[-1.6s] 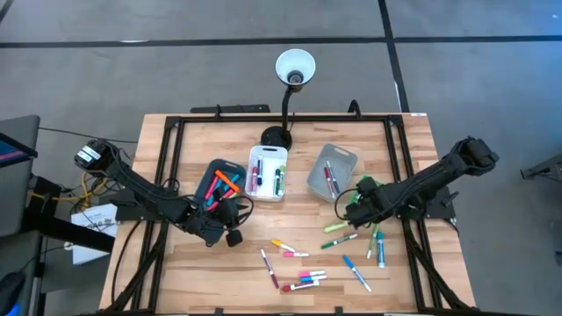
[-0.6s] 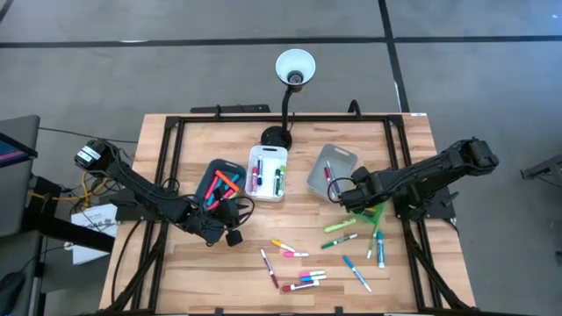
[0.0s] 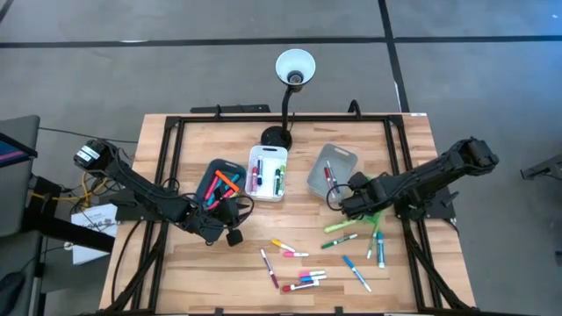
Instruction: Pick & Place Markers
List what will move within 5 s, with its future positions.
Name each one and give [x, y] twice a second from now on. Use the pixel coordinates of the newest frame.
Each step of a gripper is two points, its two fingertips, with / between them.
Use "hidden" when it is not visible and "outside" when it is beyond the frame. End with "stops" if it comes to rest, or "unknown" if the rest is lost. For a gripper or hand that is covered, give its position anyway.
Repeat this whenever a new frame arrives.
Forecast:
light green highlighter: [339, 226] hidden hidden hidden hidden hidden [249, 224] [242, 223] hidden hidden hidden
robot's left gripper: [251, 207]/[252, 211] [251, 207]/[252, 212] [251, 207]/[253, 212] [252, 207]/[253, 212] [252, 207]/[254, 212] [253, 207]/[254, 212] [254, 207]/[256, 212] [256, 216]/[256, 221] [246, 230]/[246, 239] [250, 224]/[251, 233] [248, 224]/[248, 227]
robot's right gripper: [359, 197]/[367, 190] [356, 202]/[363, 195] [339, 226]/[341, 216] [334, 232]/[334, 223] [333, 232]/[334, 226] [298, 238]/[298, 232] [270, 209]/[270, 209] [269, 222]/[270, 215] [263, 227]/[264, 219] [286, 226]/[286, 217] [289, 230]/[289, 221]

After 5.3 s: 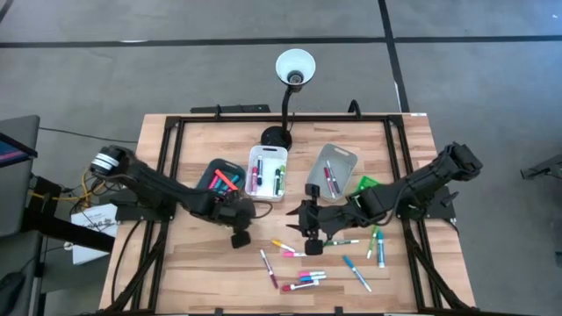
robot's left gripper: [251, 219]/[252, 222] [227, 186]/[229, 189] [219, 184]/[223, 188] [226, 183]/[231, 189] [228, 183]/[233, 189] [241, 187]/[245, 194] [249, 206]/[250, 212] [256, 220]/[256, 227] [256, 219]/[256, 229] [257, 229]/[255, 238] [267, 241]/[264, 249]
robot's right gripper: [287, 224]/[287, 215] [285, 217]/[285, 208] [285, 217]/[285, 208] [285, 217]/[285, 208] [285, 217]/[285, 208] [285, 217]/[285, 208] [285, 217]/[285, 208] [282, 217]/[283, 209] [298, 239]/[299, 229] [298, 253]/[301, 238] [302, 257]/[305, 243]

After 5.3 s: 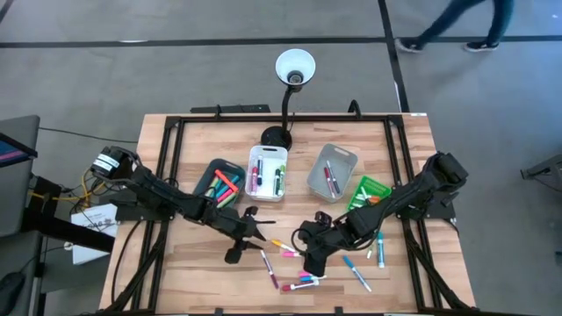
thick magenta-capped marker: [300, 285] [300, 285] [300, 287] [299, 287] [299, 271] [299, 248] [287, 211] [275, 173] [271, 166] [268, 169] [266, 169]
short pink-capped marker: [312, 273] [312, 273] hidden [310, 260] hidden hidden hidden [310, 260] stops
short blue-capped marker: [313, 278] [313, 278] hidden hidden hidden [325, 271] stops
robot's left gripper: [266, 242]/[263, 249] [267, 239]/[263, 249] [268, 237]/[265, 246] [268, 237]/[266, 246] [268, 237]/[266, 246] [267, 229]/[264, 239] [254, 203]/[253, 214] [252, 196]/[252, 206] [252, 197]/[252, 207] [252, 198]/[252, 208] [253, 237]/[249, 246]
robot's right gripper: [301, 255]/[304, 241] [304, 277]/[304, 262] [301, 296]/[299, 281] [299, 287]/[297, 275] [296, 278]/[296, 274] [297, 250]/[297, 246] [297, 209]/[299, 205] [273, 168]/[275, 166] [270, 169]/[272, 166] [267, 169]/[272, 163] [276, 181]/[279, 172]

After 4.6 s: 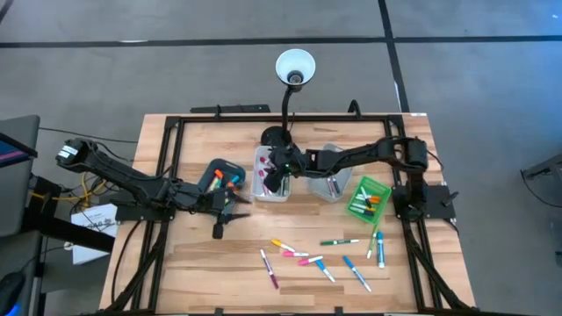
thin purple marker: [270, 268] [270, 268] [270, 268] [270, 268] [272, 264] [275, 252] [276, 239] [277, 226] [278, 219] hidden hidden
robot's left gripper: [252, 204]/[251, 214] [255, 241]/[250, 250] [262, 246]/[258, 254] [267, 255]/[262, 262] [265, 253]/[264, 255] [267, 237]/[266, 239] [269, 221]/[269, 223] [269, 218]/[269, 220] [270, 215]/[269, 219] [270, 192]/[271, 201] [274, 206]/[273, 215]
robot's right gripper: [265, 170]/[270, 163] [282, 185]/[284, 176] [295, 212]/[296, 203] [299, 213]/[300, 205] [301, 213]/[302, 205] [297, 236]/[298, 226] [281, 231]/[282, 217] [279, 224]/[280, 216] [280, 220]/[280, 218] [294, 206]/[295, 204] [339, 172]/[341, 171]

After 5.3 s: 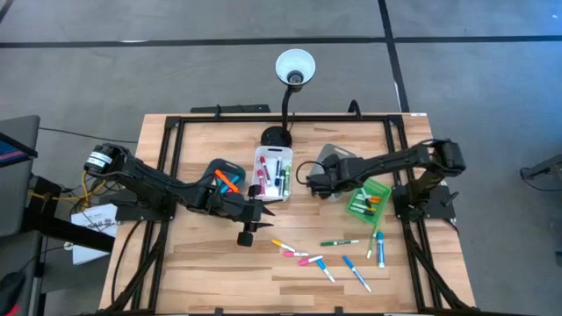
short yellow-capped marker: [283, 245] [283, 245] [283, 245] [283, 245] [283, 245] [283, 245] [282, 240] [276, 224] [270, 213] [270, 212] [278, 211]
robot's left gripper: [275, 216]/[274, 224] [275, 218]/[273, 226] [278, 234]/[276, 242] [281, 238]/[279, 245] [281, 240]/[278, 248] [279, 241]/[276, 248] [279, 241]/[279, 243] [268, 218]/[268, 220] [264, 213]/[264, 215] stops
robot's right gripper: [339, 176]/[340, 175] [331, 176]/[336, 173] [324, 178]/[329, 173] [314, 211]/[317, 203] [318, 207]/[319, 200] [306, 208]/[306, 202] [292, 212]/[292, 205] [282, 223]/[282, 211] [268, 218]/[268, 209] [269, 215]/[269, 212] [273, 216]/[274, 214]

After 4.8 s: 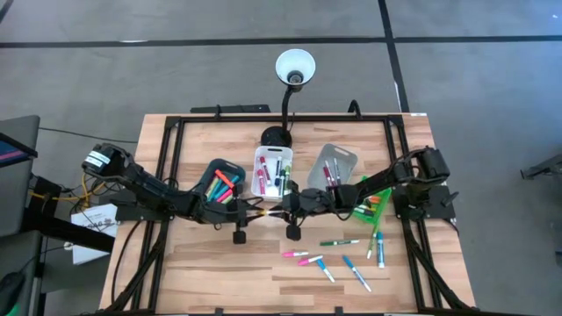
short yellow-capped marker: [270, 212] [290, 210] hidden hidden hidden hidden hidden hidden hidden [365, 203] [365, 203]
short pink-capped marker: [296, 255] [296, 255] [296, 255] [296, 255] [296, 255] [296, 255] [296, 255] [296, 255] [297, 252] [297, 243] [295, 224]
robot's left gripper: [264, 210]/[264, 215] [264, 209]/[264, 215] [264, 209]/[264, 215] [264, 209]/[264, 215] [264, 209]/[265, 215] [271, 228]/[270, 234] [287, 242]/[286, 250] [292, 246]/[289, 257] [292, 247]/[290, 255] [292, 242]/[292, 245] [290, 220]/[290, 223]
robot's right gripper: [270, 215]/[270, 212] [289, 213]/[290, 210] [356, 203]/[358, 201] [374, 202]/[377, 200] [367, 207]/[370, 204] [356, 204]/[363, 197] [341, 204]/[348, 197] [334, 203]/[340, 197] [331, 201]/[336, 196] [315, 214]/[317, 207] [307, 229]/[307, 221]

